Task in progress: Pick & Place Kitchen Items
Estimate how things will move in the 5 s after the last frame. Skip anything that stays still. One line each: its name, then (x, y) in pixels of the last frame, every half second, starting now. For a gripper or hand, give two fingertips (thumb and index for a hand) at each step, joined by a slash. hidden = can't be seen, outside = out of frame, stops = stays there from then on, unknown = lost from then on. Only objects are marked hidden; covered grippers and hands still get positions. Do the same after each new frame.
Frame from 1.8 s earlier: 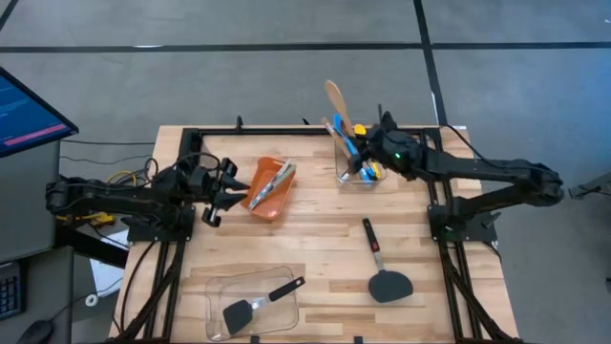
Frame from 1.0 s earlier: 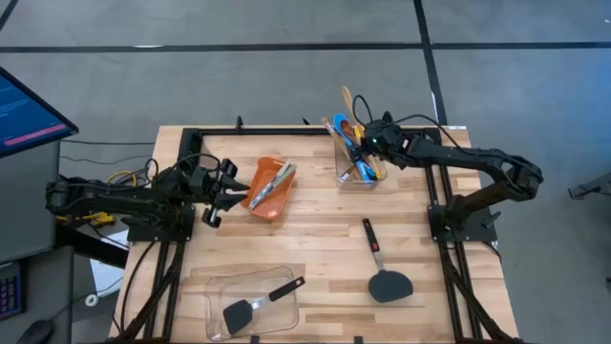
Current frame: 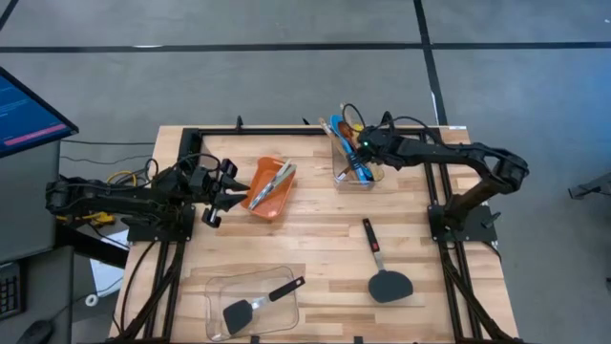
robot's left gripper: (250, 188)/(248, 195) (250, 188)/(248, 195) (250, 188)/(248, 195) (250, 188)/(248, 195) (250, 188)/(248, 195) (250, 188)/(248, 195) (250, 188)/(248, 195) (252, 197)/(249, 202) (252, 202)/(249, 207) stops
robot's right gripper: (359, 151)/(363, 149) (355, 149)/(364, 144) (357, 170)/(359, 165) (362, 202)/(361, 197) (363, 209)/(362, 203) (360, 201)/(360, 195) (360, 201)/(360, 195) (358, 198)/(358, 195) (371, 204)/(371, 204) (395, 223)/(395, 223) (391, 251)/(391, 251)

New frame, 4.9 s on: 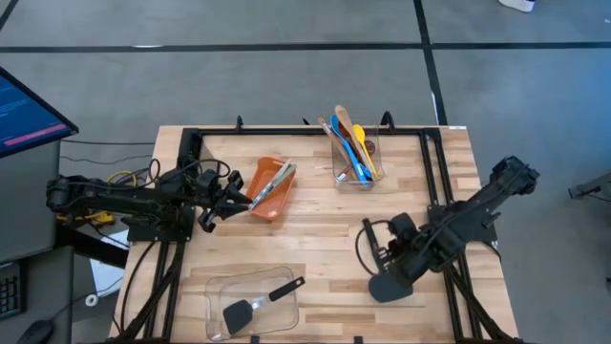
wide black spatula: (385, 267) (385, 267) (385, 267) (385, 267) (385, 266) (388, 265) (389, 259) (385, 241) (376, 223) (368, 212) (361, 201)
robot's left gripper: (252, 202)/(249, 207) (252, 202)/(249, 207) (252, 202)/(249, 207) (252, 202)/(249, 207) (252, 202)/(249, 207) (253, 202)/(249, 207) (253, 202)/(250, 207) (253, 202)/(250, 207) (253, 202)/(250, 207) (255, 192)/(252, 196) (270, 204)/(267, 208)
robot's right gripper: (390, 247)/(390, 247) (385, 255)/(385, 255) (378, 257)/(381, 256) (375, 259)/(386, 254) (374, 261)/(385, 254) (379, 258)/(383, 256) (378, 258)/(381, 256) (378, 232)/(381, 230) (367, 211)/(370, 208) (359, 187)/(362, 184) (349, 196)/(352, 193)

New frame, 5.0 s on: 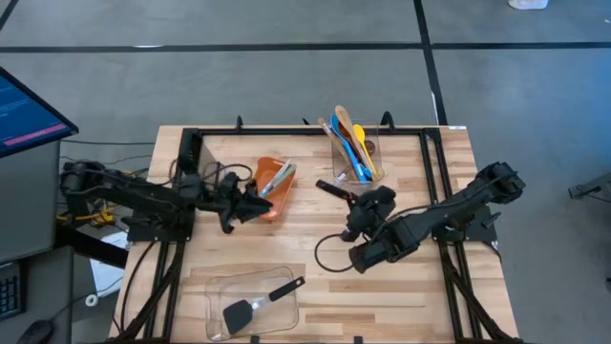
wide black spatula: (361, 201) (345, 208) (329, 215) (319, 222) (316, 227) (316, 227) (316, 227) (311, 227) (297, 218) (280, 232) (255, 256)
robot's left gripper: (270, 204)/(267, 208) (290, 219)/(288, 226) (291, 215)/(289, 224) (306, 211)/(302, 227) (314, 214)/(310, 231) (313, 218)/(311, 228) (313, 220)/(311, 226) (311, 220)/(310, 226) (301, 206)/(300, 212) (294, 221)/(293, 227) (270, 234)/(270, 239)
robot's right gripper: (349, 196)/(352, 193) (330, 210)/(333, 207) (316, 216)/(318, 211) (309, 223)/(310, 219) (307, 229)/(309, 225) (307, 229)/(309, 224) (307, 229)/(309, 224) (324, 237)/(327, 219) (357, 229)/(357, 228) (358, 226)/(358, 226) (354, 213)/(354, 213)

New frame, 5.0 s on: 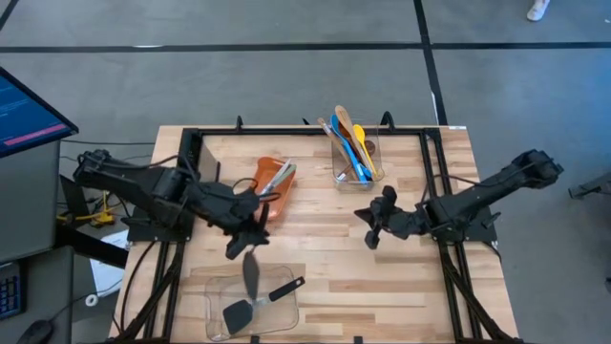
wide black spatula: (255, 256) (248, 275) (247, 284) (248, 289) (248, 294) stops
robot's left gripper: (270, 234)/(270, 239) (264, 260)/(265, 265) (259, 268)/(261, 273) (259, 275)/(261, 280) (262, 279)/(264, 284) (261, 279)/(265, 289) (261, 280)/(266, 290) (264, 259)/(263, 267) (268, 234)/(265, 243) (265, 240)/(265, 241) (240, 223)/(240, 223)
robot's right gripper: (354, 213)/(354, 213) (350, 210)/(350, 210) (350, 211)/(350, 211) (350, 211)/(350, 211) (350, 214)/(350, 214) (350, 214)/(350, 214) (350, 214)/(350, 214) (350, 215)/(350, 215) (349, 219)/(349, 219) (343, 225)/(343, 225) (367, 215)/(367, 215)

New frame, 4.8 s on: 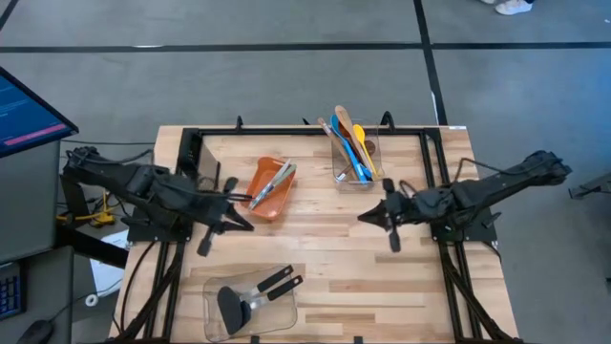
robot's left gripper: (256, 230)/(256, 230) (220, 213)/(220, 213) (213, 207)/(213, 207) (200, 196)/(200, 196) (188, 193)/(188, 193) (188, 193)/(188, 193) (193, 197)/(193, 197) (207, 206)/(207, 206) (227, 220)/(227, 220) (234, 228)/(234, 228) (234, 229)/(234, 229)
robot's right gripper: (356, 220)/(356, 220) (379, 205)/(379, 205) (392, 194)/(392, 194) (399, 189)/(399, 189) (413, 185)/(413, 185) (433, 179)/(433, 179) (427, 182)/(427, 182) (405, 190)/(405, 190) (390, 202)/(390, 202) (386, 213)/(386, 213) (385, 213)/(385, 213)

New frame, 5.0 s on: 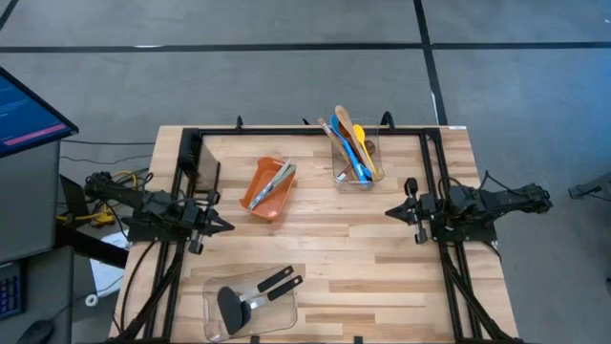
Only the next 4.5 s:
human hand: outside outside outside outside outside outside (6, 342)/(18, 326) (18, 342)/(35, 322) (18, 341)/(36, 319) (17, 340)/(37, 317)

